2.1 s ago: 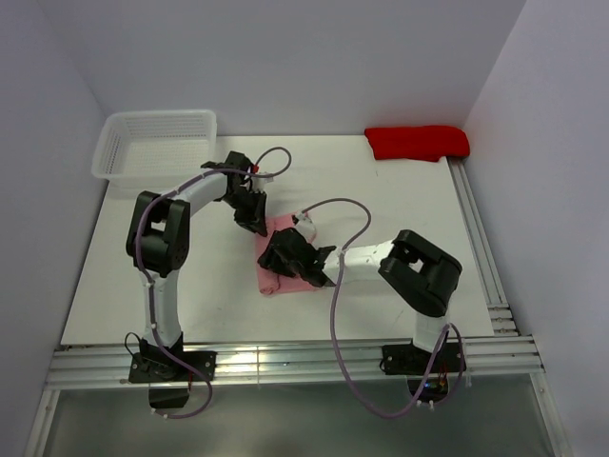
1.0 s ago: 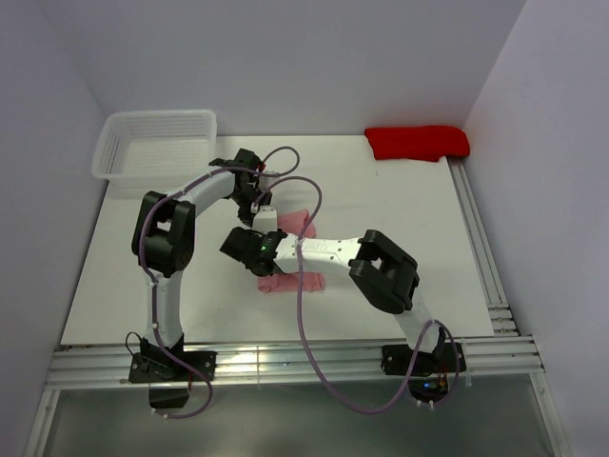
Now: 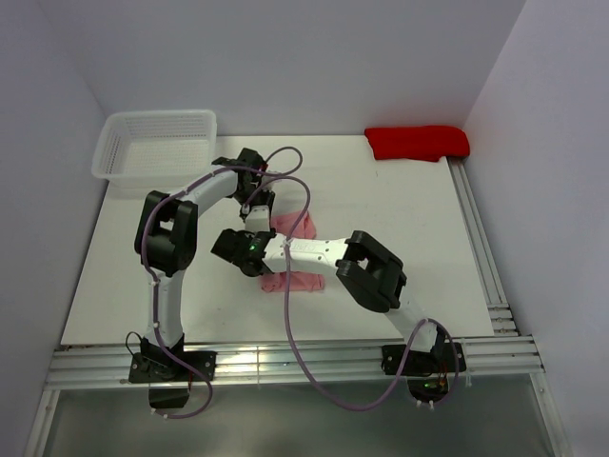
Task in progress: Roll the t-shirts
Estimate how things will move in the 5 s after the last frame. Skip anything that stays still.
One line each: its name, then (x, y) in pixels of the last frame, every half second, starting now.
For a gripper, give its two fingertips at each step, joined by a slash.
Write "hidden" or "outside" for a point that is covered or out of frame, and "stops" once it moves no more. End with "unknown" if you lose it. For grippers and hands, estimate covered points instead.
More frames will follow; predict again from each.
pink t-shirt: (291, 251) (294, 251) (293, 252) (288, 251) (287, 251) (287, 251) (287, 251) (290, 251) (287, 249) (280, 248) (279, 248)
robot's left gripper: (266, 233)/(269, 234) (266, 215)/(283, 218) (264, 232)/(280, 235) (267, 234)/(281, 235) (270, 233)/(275, 234) (270, 234)/(275, 235) (267, 233)/(278, 235) (269, 218)/(286, 221) (263, 229)/(279, 229) (266, 239)/(279, 238) (269, 237)/(275, 237)
robot's right gripper: (255, 257)/(271, 256) (267, 262)/(280, 262) (271, 260)/(279, 262) (266, 259)/(273, 263) (264, 259)/(279, 264) (257, 251)/(275, 253) (263, 256)/(280, 256) (274, 263)/(287, 263) (276, 260)/(284, 261) (267, 256)/(273, 260) (267, 253)/(277, 260)

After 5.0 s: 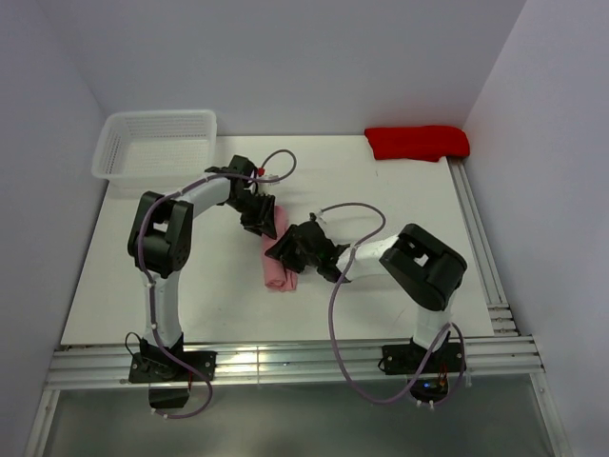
pink t-shirt: (279, 248) (280, 248) (280, 248) (280, 248) (280, 248) (280, 248) (281, 248) (281, 223) (220, 140) (163, 86) (169, 138)
robot's left gripper: (269, 237)/(275, 237) (270, 237)/(277, 238) (269, 237)/(278, 238) (263, 230)/(285, 233) (260, 245)/(278, 244) (271, 247)/(281, 244) (276, 244)/(281, 243) (277, 221)/(282, 222) (262, 126)/(267, 127) (158, 83)/(160, 80) (171, 136)/(172, 132)
robot's right gripper: (267, 253)/(278, 260) (271, 254)/(284, 258) (271, 253)/(279, 254) (273, 254)/(279, 255) (273, 254)/(280, 256) (275, 255)/(280, 256) (274, 254)/(287, 258) (323, 236)/(339, 245) (340, 249)/(355, 259) (339, 254)/(355, 263) (332, 261)/(348, 268)

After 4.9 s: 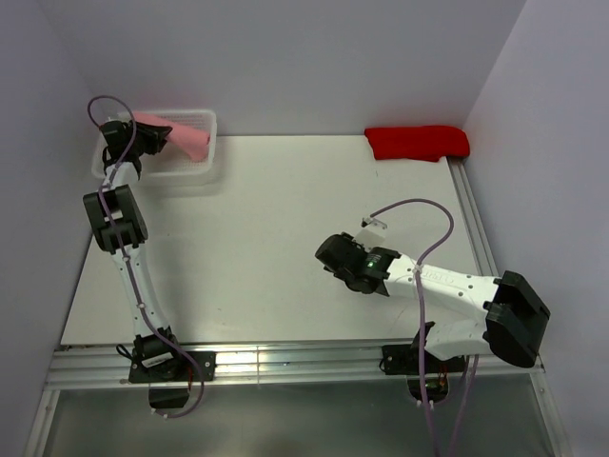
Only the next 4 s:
pink t-shirt: (169, 136) (168, 143) (166, 146) stops
robot's left gripper: (170, 133)/(170, 129) (167, 144)/(168, 139) (166, 147)/(167, 140) (165, 153)/(167, 137) (164, 158)/(168, 140) (160, 153)/(166, 131) (157, 143)/(172, 125) (210, 198)/(230, 208) (221, 220)/(239, 234)
robot's right gripper: (334, 261)/(349, 268) (331, 261)/(347, 268) (332, 259)/(347, 267) (331, 258)/(347, 266) (329, 256)/(344, 263) (326, 252)/(341, 260) (322, 245)/(338, 253) (317, 229)/(335, 238) (318, 225)/(337, 234)

